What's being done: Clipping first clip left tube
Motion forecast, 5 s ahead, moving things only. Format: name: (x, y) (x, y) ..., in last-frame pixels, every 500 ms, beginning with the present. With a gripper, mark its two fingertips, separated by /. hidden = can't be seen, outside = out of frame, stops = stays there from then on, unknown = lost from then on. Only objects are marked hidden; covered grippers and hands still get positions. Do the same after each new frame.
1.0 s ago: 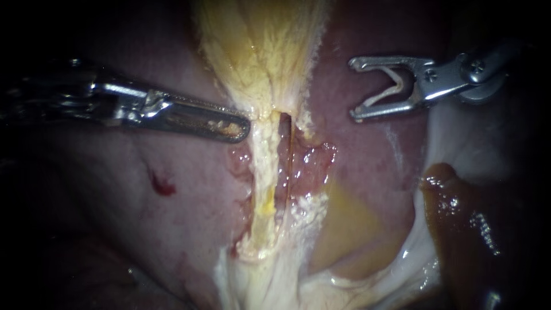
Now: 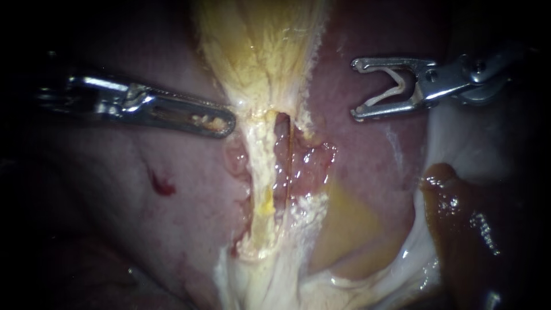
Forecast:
white surgical clip: (387, 86) (382, 96) (378, 105) (331, 164) (294, 200) (294, 197) (291, 195) (275, 202) (260, 213) (246, 224) (245, 229)
left gripper: (235, 125)/(232, 121) (220, 112)/(218, 107) (205, 98)/(203, 93) (206, 99)/(204, 94) (207, 99)/(205, 94) (207, 99)/(205, 94) (207, 100)/(205, 95) (208, 100)/(207, 95) (211, 100)/(210, 95) stops
right gripper: (352, 64)/(353, 115) (347, 74)/(348, 125) (341, 84)/(343, 135) (293, 140)/(295, 197) (256, 179)/(257, 235) (262, 179)/(263, 227) (258, 176)/(259, 225) (244, 185)/(245, 234) (228, 196)/(232, 245) (212, 208)/(220, 255) (209, 214)/(218, 261)

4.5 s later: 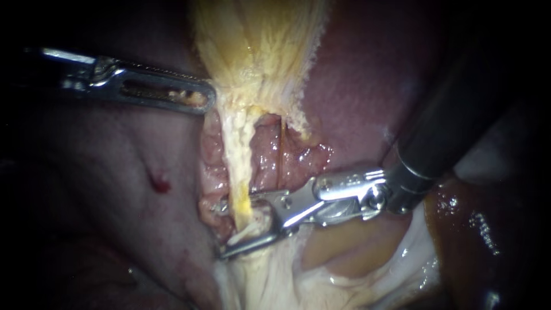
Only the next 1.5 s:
white surgical clip: (246, 224) (245, 229) (244, 235) (243, 240)
right gripper: (212, 208)/(220, 255) (209, 214)/(218, 261) (206, 221)/(217, 267) (203, 227)/(215, 273)

